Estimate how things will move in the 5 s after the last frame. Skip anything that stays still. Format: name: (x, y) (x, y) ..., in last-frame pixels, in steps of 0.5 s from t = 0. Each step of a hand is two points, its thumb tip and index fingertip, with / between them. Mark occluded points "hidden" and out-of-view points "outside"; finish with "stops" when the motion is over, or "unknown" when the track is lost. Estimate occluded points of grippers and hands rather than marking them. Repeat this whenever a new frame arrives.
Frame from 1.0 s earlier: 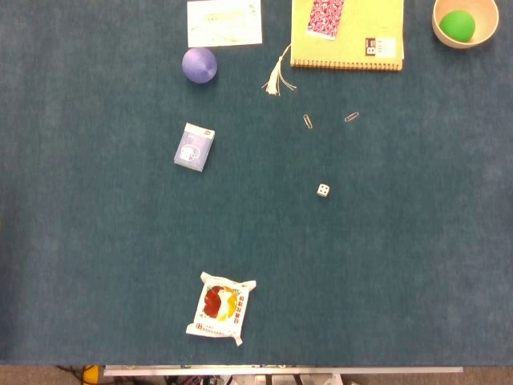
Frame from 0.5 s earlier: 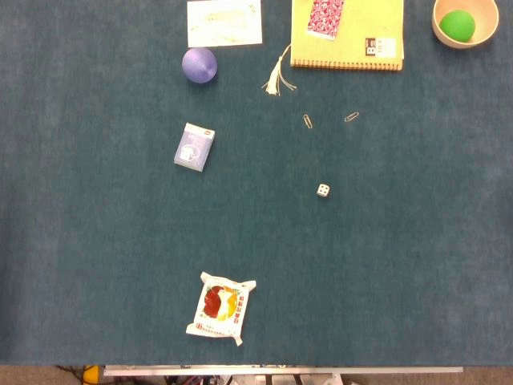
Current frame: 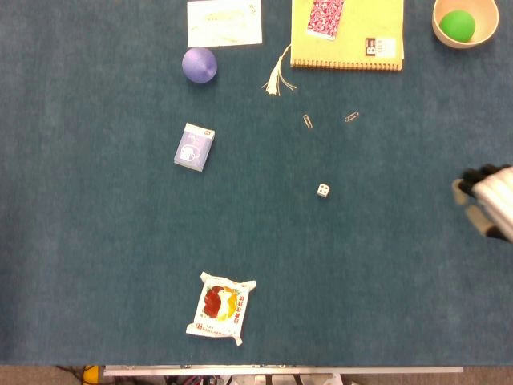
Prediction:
small white die: (323, 190) (323, 190) (323, 190) (323, 190) (323, 190) (323, 190) (323, 190) (320, 192) (315, 196) (310, 200) (310, 200)
right robot hand: (470, 209)/(462, 202) (404, 190)/(390, 193) (385, 178)/(373, 184) (370, 175)/(358, 180) (359, 174)/(346, 179) (349, 177)/(335, 183) (345, 179)/(330, 185) (342, 181)/(327, 188) (338, 186)/(321, 194) (332, 192)/(313, 201) (334, 187)/(316, 195)

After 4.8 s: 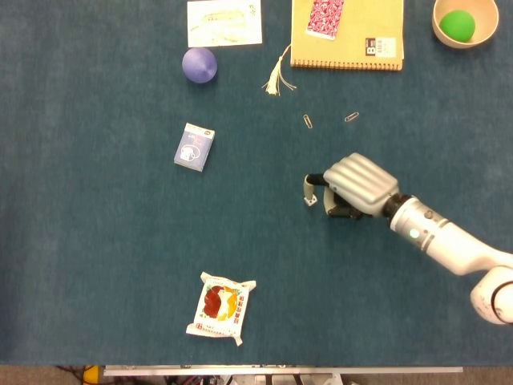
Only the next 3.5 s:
right robot hand: (329, 189)/(309, 198) (341, 183)/(325, 191) (339, 187)/(322, 195) (334, 190)/(316, 198) (330, 193)/(309, 202) (334, 198)/(313, 206) (385, 214)/(364, 211) outside

